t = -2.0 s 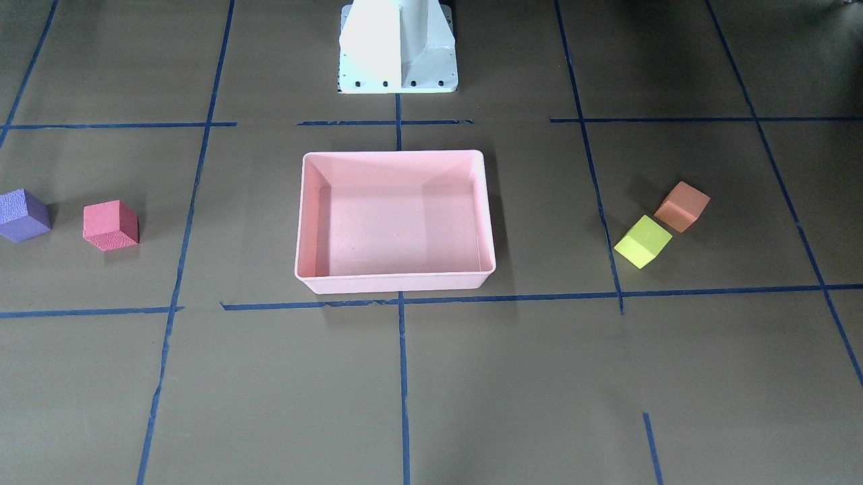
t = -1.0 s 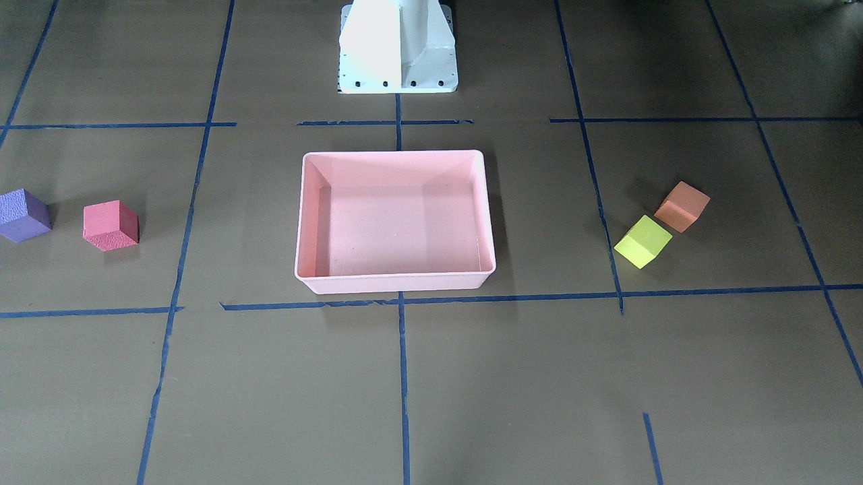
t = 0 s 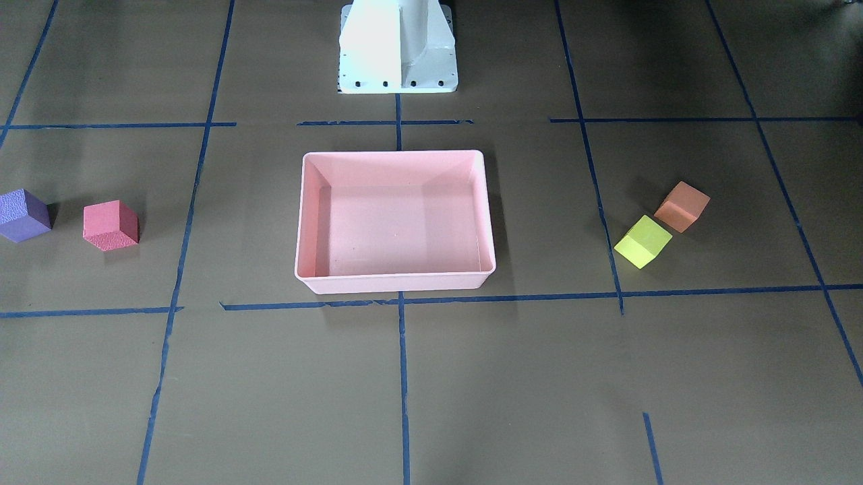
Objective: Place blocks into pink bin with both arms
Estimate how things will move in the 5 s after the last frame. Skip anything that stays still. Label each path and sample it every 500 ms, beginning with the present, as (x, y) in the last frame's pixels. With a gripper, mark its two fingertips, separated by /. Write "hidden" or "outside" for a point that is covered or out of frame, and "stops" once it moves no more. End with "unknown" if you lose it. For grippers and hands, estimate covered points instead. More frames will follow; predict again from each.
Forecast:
purple block: (22, 216) (22, 216) (22, 216) (22, 216) (71, 206) (145, 193) (218, 179) (326, 195) (352, 232) stops
robot's left gripper: outside/(859, 122) outside/(854, 120) outside/(850, 119) outside/(851, 119) outside/(851, 118) outside/(849, 117) outside/(845, 119) outside/(831, 124) (809, 155)/(768, 154) (747, 179)/(715, 195) (711, 189)/(684, 213)
robot's right gripper: outside (17, 184)/outside (25, 198)/outside (42, 200)/outside (44, 208)/(12, 221) (81, 185)/(49, 202) (231, 169)/(200, 183) (356, 159)/(324, 168) (381, 159)/(335, 169) (355, 149)/(307, 161) (332, 149)/(284, 160)

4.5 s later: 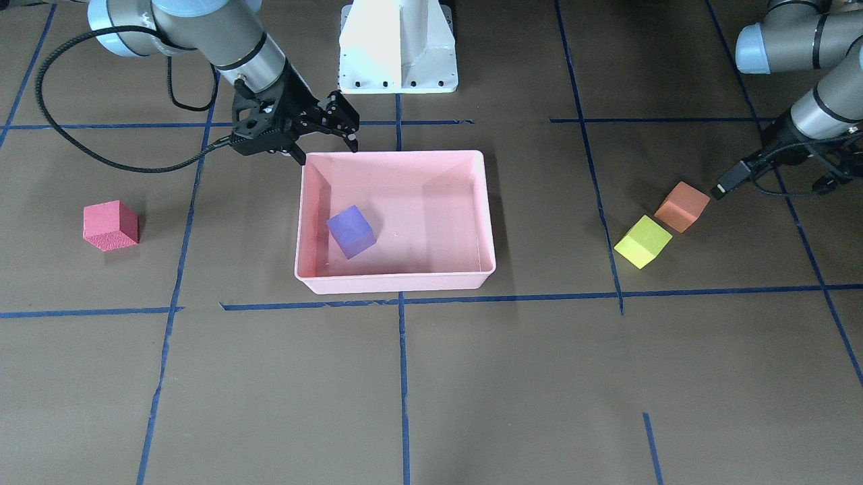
orange block: (682, 206) (682, 206) (682, 206) (675, 204) (654, 198) (632, 193) (563, 196) (494, 200) (425, 203) stops
yellow block: (643, 241) (643, 241) (643, 241) (642, 242) (639, 245) (636, 248) (636, 253) (635, 258) stops
robot's left gripper: (747, 179)/(715, 195) (711, 189)/(684, 213) (704, 190)/(680, 215) (698, 190)/(673, 216) (679, 197)/(661, 214) (629, 185)/(613, 197) (481, 154)/(461, 163) (441, 151)/(411, 161) stops
robot's right gripper: (355, 149)/(307, 161) (332, 149)/(284, 160) (327, 147)/(279, 158) (321, 147)/(274, 158) (317, 147)/(270, 157) (314, 150)/(266, 160) (291, 161)/(243, 170) (203, 191)/(154, 192) (149, 205)/(96, 206) (119, 215)/(62, 219) (119, 218)/(63, 224)

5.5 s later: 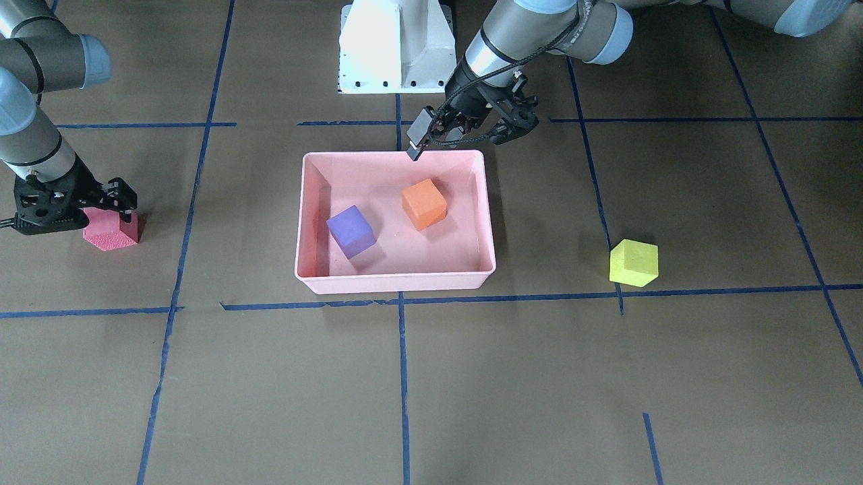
pink block: (111, 225) (151, 212) (192, 199) (233, 186) (322, 177) (360, 181) (371, 191) (379, 198) stops
robot's left gripper: (446, 147)/(410, 158) (446, 147)/(411, 158) (445, 145)/(410, 156) (461, 144)/(427, 155) (512, 167)/(482, 180) (579, 205)/(546, 218) (652, 241)/(607, 249) (678, 261)/(626, 255) (661, 253)/(612, 240) (672, 259)/(623, 248) (670, 271)/(622, 260)
robot's right gripper: (127, 218)/(73, 224) (136, 222)/(84, 228) (149, 216)/(114, 223) (259, 181)/(226, 192) (361, 172)/(329, 179) (382, 167)/(335, 176) (344, 157)/(296, 167) (284, 154)/(235, 165) (273, 158)/(224, 168) stops

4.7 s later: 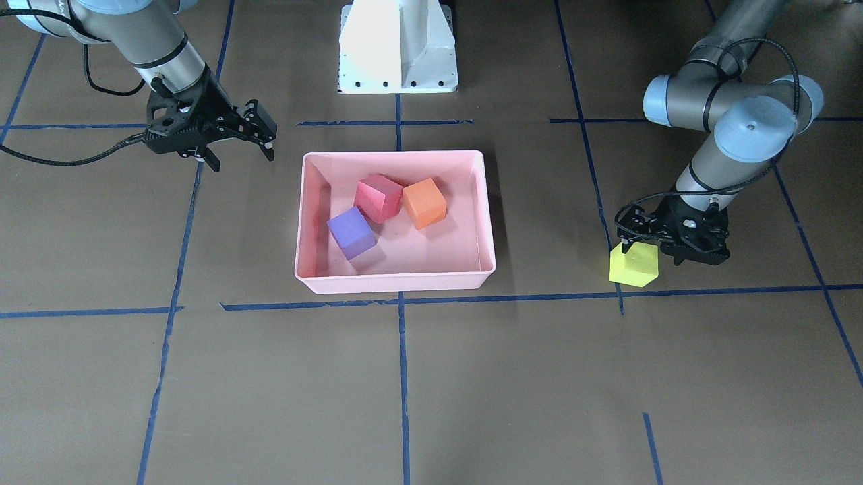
yellow block: (634, 263) (636, 260) (638, 257) (640, 254) (641, 254) (643, 253) (643, 253) (598, 238) (530, 214) (500, 222) (471, 230)
robot's left gripper: (673, 263)/(624, 252) (668, 273)/(621, 261) (664, 271)/(617, 259) (664, 269)/(618, 255) (667, 266)/(623, 245) (666, 265)/(623, 244) (664, 265)/(622, 244) (640, 255)/(610, 240) (548, 220)/(519, 209) (465, 185)/(433, 175) (484, 194)/(439, 179)
robot's right gripper: (270, 158)/(220, 168) (271, 158)/(222, 168) (271, 158)/(222, 168) (271, 157)/(222, 167) (270, 155)/(221, 165) (270, 154)/(220, 165) (270, 154)/(220, 165) (267, 153)/(217, 163) (248, 152)/(197, 163) (234, 155)/(182, 166) (227, 154)/(175, 164)

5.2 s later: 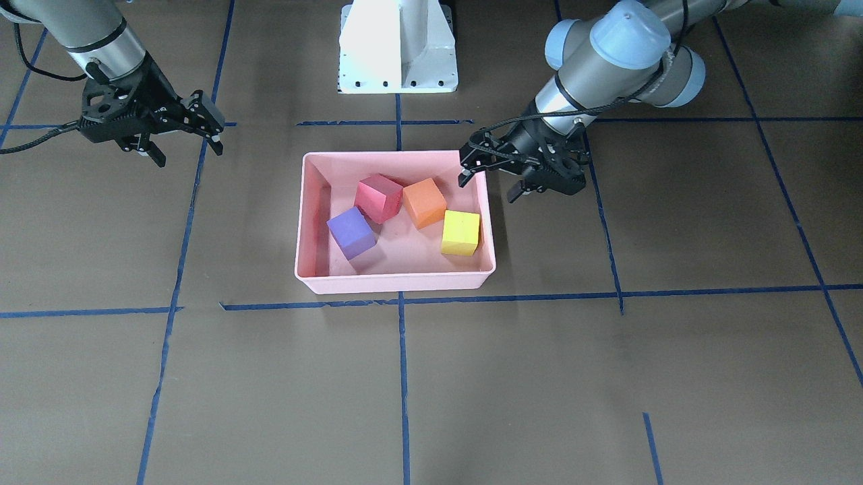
robot's left gripper: (505, 200)/(460, 186) (615, 218)/(572, 202) (763, 209)/(717, 195) outside/(826, 168) outside outside/(862, 119) outside/(861, 115) outside/(862, 103) outside/(859, 94) outside/(861, 92) outside
robot's right gripper: (217, 153)/(165, 164) (128, 156)/(71, 171) (0, 170)/outside outside outside outside outside outside outside outside outside

